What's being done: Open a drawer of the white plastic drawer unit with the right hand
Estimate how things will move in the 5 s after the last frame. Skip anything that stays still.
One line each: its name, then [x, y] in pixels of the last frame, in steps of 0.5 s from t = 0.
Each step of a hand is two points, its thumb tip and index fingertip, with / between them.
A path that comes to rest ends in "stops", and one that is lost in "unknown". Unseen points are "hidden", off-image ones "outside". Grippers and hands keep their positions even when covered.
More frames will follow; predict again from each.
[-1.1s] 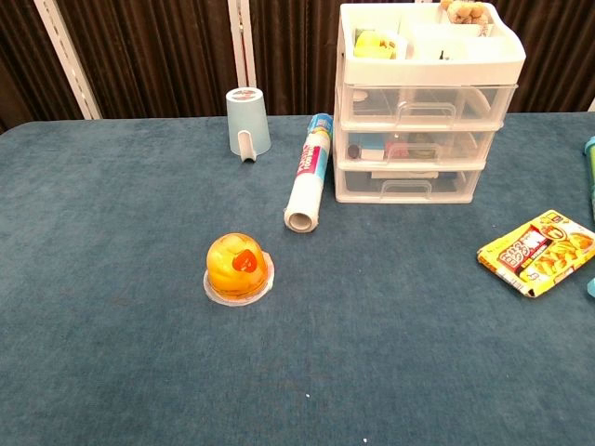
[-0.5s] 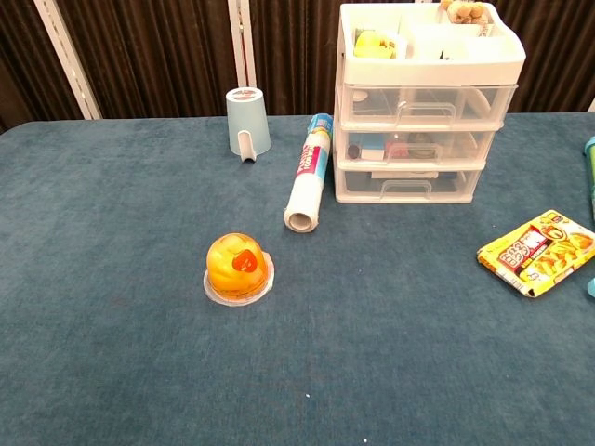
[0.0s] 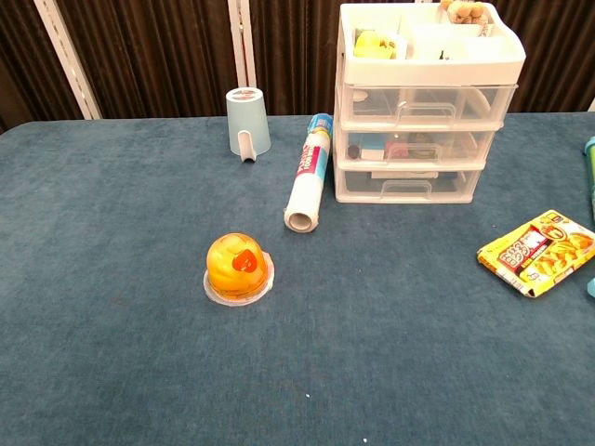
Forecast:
clear plastic drawer: [420, 98] [420, 98] [420, 98] [420, 98] [420, 98] [420, 99] [421, 102] [421, 102] [422, 106] [424, 112] [424, 112]
white marker with blue cap: [415, 175] [415, 175] [415, 175] [415, 175] [415, 175] [414, 175] [416, 184] stops
right robot hand: outside outside [458, 104]/[480, 131] [421, 100]/[428, 120] [411, 116]/[414, 133] [400, 116]/[412, 124] [394, 126]/[416, 129] [421, 99]/[442, 119] [442, 87]/[465, 108] [447, 106]/[472, 107] [432, 108]/[455, 97]

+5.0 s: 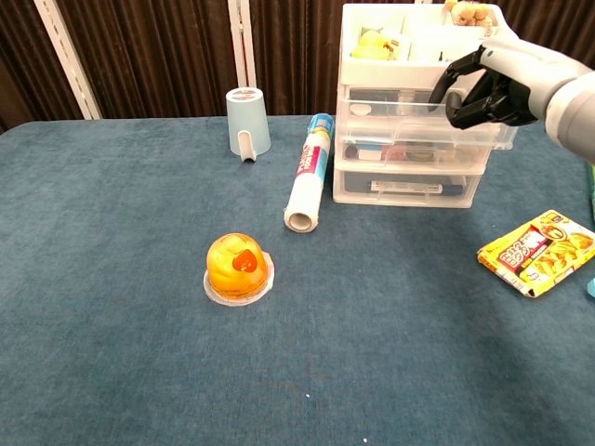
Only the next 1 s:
clear plastic drawer: [424, 111] [429, 118] [436, 130]
right robot hand: [430, 108]/[453, 96] [440, 123]/[462, 108] [456, 137]/[480, 118]

